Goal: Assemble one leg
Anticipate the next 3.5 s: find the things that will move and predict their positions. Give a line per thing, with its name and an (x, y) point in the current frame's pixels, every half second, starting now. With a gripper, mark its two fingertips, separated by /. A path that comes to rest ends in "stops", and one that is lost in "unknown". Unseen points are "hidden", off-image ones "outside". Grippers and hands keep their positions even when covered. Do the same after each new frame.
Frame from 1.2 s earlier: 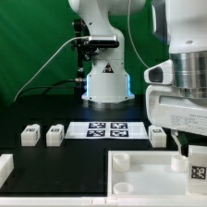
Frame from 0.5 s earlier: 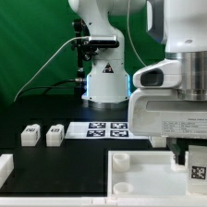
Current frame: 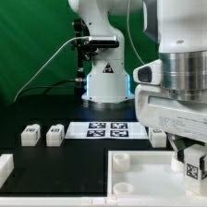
white square table leg with tags: (197, 171) (198, 172) (199, 172) (199, 172) (198, 172) (198, 172) (197, 172) (191, 172)
white tabletop with corner sockets: (156, 175) (156, 175) (156, 175) (156, 175) (156, 175) (156, 174) (155, 171) (151, 174)
gripper: (187, 161)/(202, 167) (195, 160)/(196, 168) (190, 159)/(205, 174) (181, 161)/outside (187, 164)/outside (195, 162)/outside (205, 164)/(205, 174) (205, 164)/(203, 174)

